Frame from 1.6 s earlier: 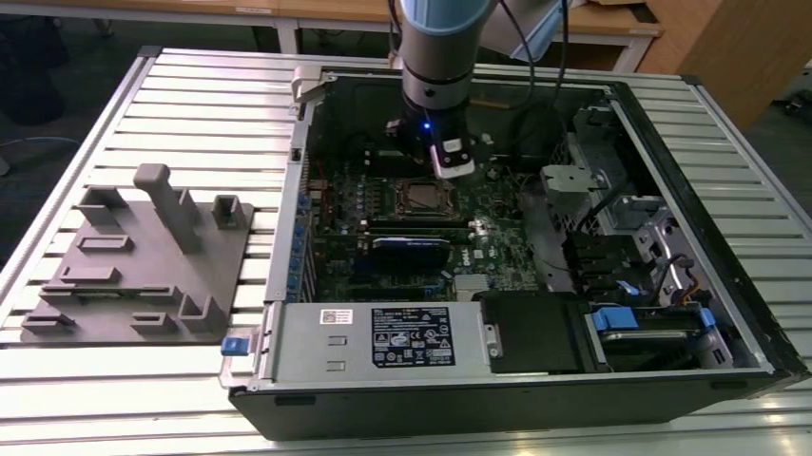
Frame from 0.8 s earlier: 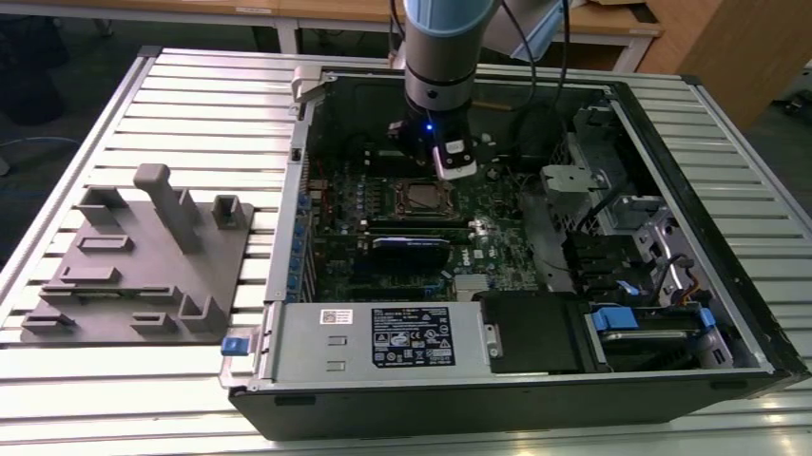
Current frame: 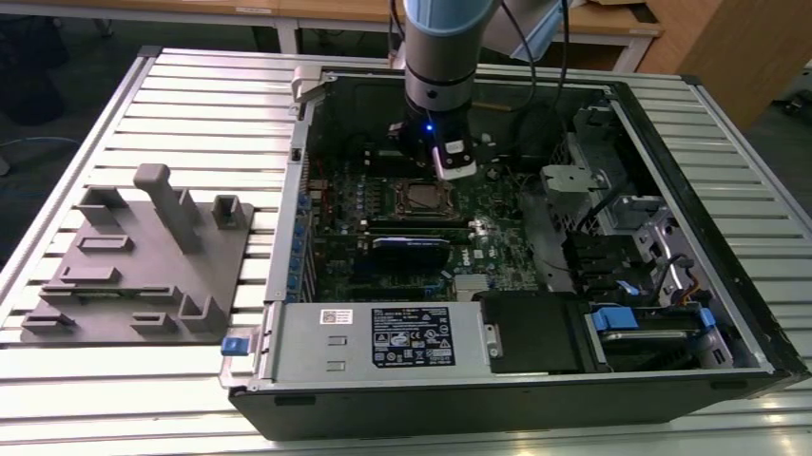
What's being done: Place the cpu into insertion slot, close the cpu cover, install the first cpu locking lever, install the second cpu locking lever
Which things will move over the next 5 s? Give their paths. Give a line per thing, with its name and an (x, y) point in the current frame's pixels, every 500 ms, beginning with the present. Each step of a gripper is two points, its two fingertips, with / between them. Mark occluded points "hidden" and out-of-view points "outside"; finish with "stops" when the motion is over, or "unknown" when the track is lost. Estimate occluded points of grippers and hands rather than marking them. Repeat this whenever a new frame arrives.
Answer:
gripper: (430, 177)/(429, 177) (430, 176)/(430, 176) (430, 176)/(430, 176) (430, 174)/(430, 174) (431, 173)/(431, 173) (432, 173)/(431, 172) (432, 171)/(431, 171) (432, 167)/(432, 167) (433, 164)/(433, 164) stops

